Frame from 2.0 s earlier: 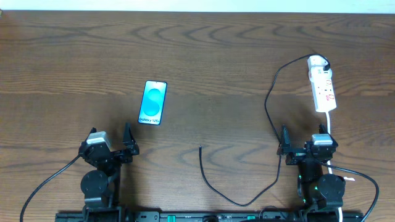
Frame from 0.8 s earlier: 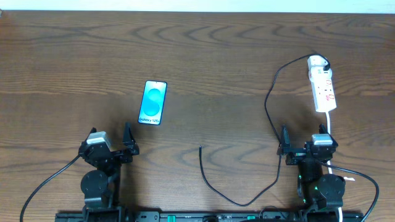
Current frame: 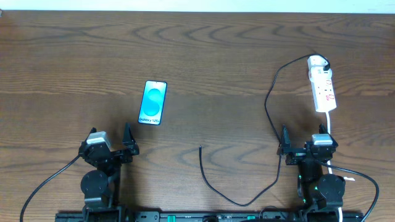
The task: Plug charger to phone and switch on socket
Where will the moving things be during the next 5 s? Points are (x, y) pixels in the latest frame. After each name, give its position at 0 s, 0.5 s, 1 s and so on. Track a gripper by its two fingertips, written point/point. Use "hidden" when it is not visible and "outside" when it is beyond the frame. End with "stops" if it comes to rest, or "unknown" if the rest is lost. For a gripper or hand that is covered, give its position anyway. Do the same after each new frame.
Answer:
robot's left gripper: (96, 129)/(127, 125) (96, 129)/(127, 125) (96, 129)/(127, 125) (96, 129)/(127, 125) (93, 128)/(125, 124) (87, 109)/(122, 106) (91, 90)/(125, 89) (94, 86)/(127, 87) (100, 87)/(133, 89) (102, 87)/(131, 89) (111, 88)/(142, 92)

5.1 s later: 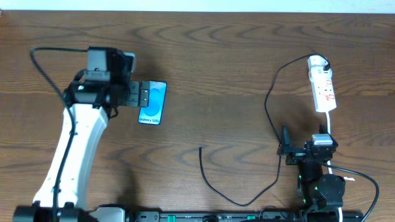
robot's left gripper: (115, 87)/(146, 92) (125, 87)/(154, 93) (129, 91)/(157, 95) (132, 97)/(160, 101) (135, 96)/(162, 100) (136, 94)/(163, 98) (137, 93)/(164, 97) (138, 91)/(165, 95) (144, 93)/(170, 99) stops

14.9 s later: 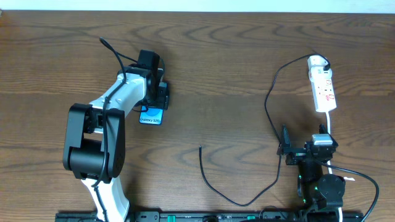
blue-screen smartphone: (153, 103) (153, 103) (152, 99) (155, 101) (167, 93) (186, 84) (189, 71) stops
robot's left gripper: (144, 102)/(164, 104) (144, 102)/(163, 104) (143, 98)/(163, 101) (145, 98)/(165, 101) (155, 88)/(175, 89) (181, 86)/(196, 81) (185, 79)/(191, 61) (186, 81)/(188, 57) stops

